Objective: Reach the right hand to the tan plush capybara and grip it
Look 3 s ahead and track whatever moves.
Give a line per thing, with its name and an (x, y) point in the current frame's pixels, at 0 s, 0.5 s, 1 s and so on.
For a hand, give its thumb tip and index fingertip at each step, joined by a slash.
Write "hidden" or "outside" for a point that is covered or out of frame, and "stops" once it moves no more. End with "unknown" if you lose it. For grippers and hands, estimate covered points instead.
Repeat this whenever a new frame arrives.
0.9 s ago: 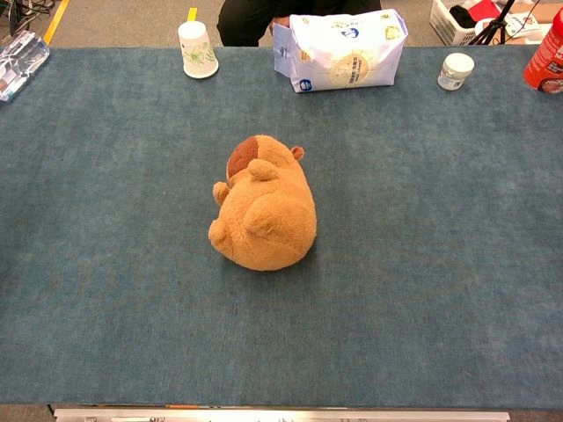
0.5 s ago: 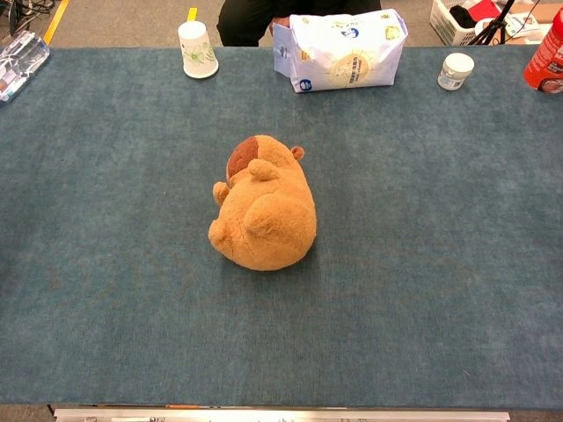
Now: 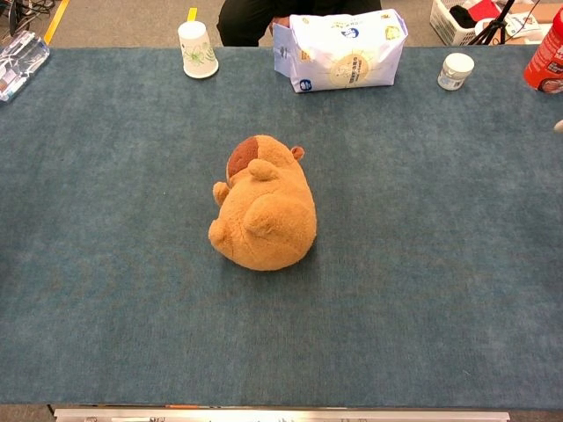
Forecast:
white five-fingered robot hand: (561, 145)/(554, 129) (465, 166)/(421, 156) (375, 184)/(308, 167) (320, 200)/(249, 185) (314, 200)/(244, 184) (317, 197)/(247, 178) (318, 195)/(248, 175)

